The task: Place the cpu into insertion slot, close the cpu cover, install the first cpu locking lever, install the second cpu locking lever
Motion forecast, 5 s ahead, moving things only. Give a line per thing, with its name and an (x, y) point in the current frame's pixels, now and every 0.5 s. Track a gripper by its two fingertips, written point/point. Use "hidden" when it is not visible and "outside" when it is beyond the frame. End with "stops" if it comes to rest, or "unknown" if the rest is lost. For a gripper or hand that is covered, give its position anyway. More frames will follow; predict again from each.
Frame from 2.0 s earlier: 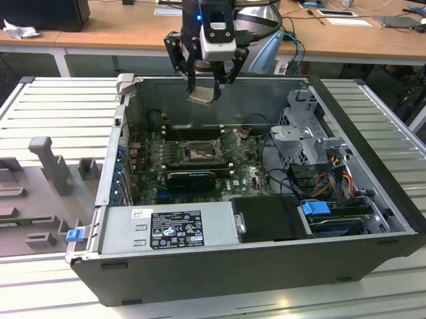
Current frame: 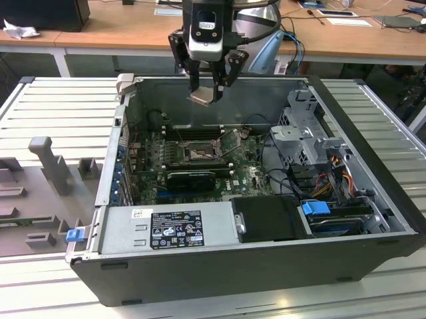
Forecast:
square silver cpu: (203, 96) (203, 97) (203, 97) (204, 97) (204, 97) (204, 98) (204, 98) (204, 99) (203, 103) (203, 106) (203, 110)
gripper: (216, 100)/(197, 92) (216, 101)/(197, 92) (216, 101)/(198, 92) (216, 103)/(200, 92) (216, 104)/(201, 92) (216, 105)/(202, 93) (215, 106)/(204, 93) (215, 107)/(205, 94) (214, 110)/(207, 97) (212, 114)/(206, 100) (210, 119)/(205, 106)

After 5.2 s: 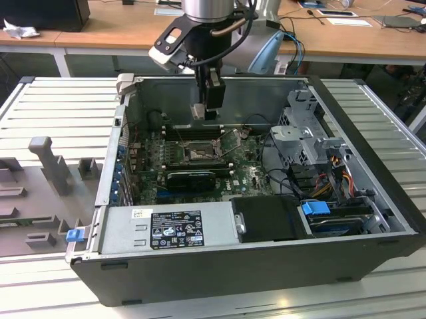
square silver cpu: (203, 111) (203, 116) (202, 121) (202, 126) (202, 130) (202, 134) (201, 138) (201, 142) (201, 145) (200, 149) (200, 150)
gripper: (210, 121)/(206, 107) (209, 125)/(205, 111) (208, 130)/(206, 116) (208, 135)/(205, 121) (207, 139)/(205, 125) (207, 143)/(204, 129) (206, 148)/(204, 134) (206, 151)/(204, 138) (205, 155)/(203, 141) stops

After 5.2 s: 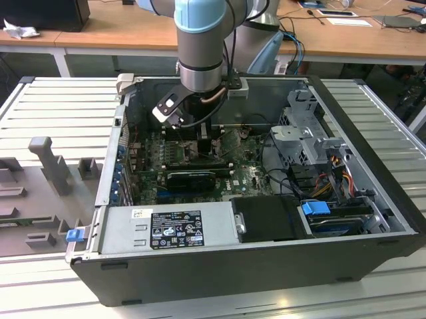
gripper: (203, 158)/(202, 145) (203, 158)/(202, 145) (204, 159)/(202, 146) (204, 159)/(202, 145) (204, 159)/(202, 144) (204, 157)/(202, 143) (203, 150)/(203, 147) (203, 148)/(203, 148) (203, 146)/(203, 146) (205, 146)/(205, 146) (209, 146)/(209, 146)

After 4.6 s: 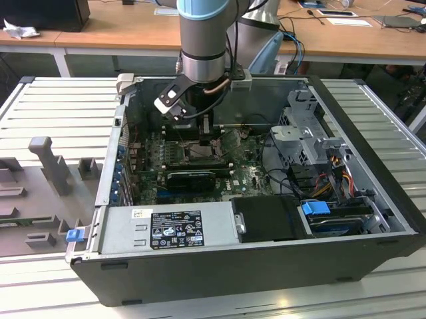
gripper: (206, 146)/(206, 146) (209, 146)/(209, 146) (209, 143)/(209, 143) (210, 139)/(210, 139) (211, 139)/(211, 138) (211, 137)/(211, 137) (211, 137)/(211, 137) (211, 137)/(211, 137) (212, 136)/(212, 136) stops

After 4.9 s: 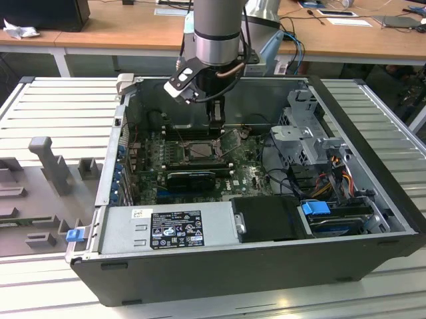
gripper: (214, 135)/(214, 135) (216, 135)/(216, 135) (218, 135)/(218, 135) (221, 135)/(221, 135) (223, 135)/(223, 135) (229, 135)/(229, 135) (235, 135)/(235, 134) (242, 135)/(242, 134) (246, 135)/(246, 135) (248, 136)/(248, 136) (248, 138)/(247, 138)

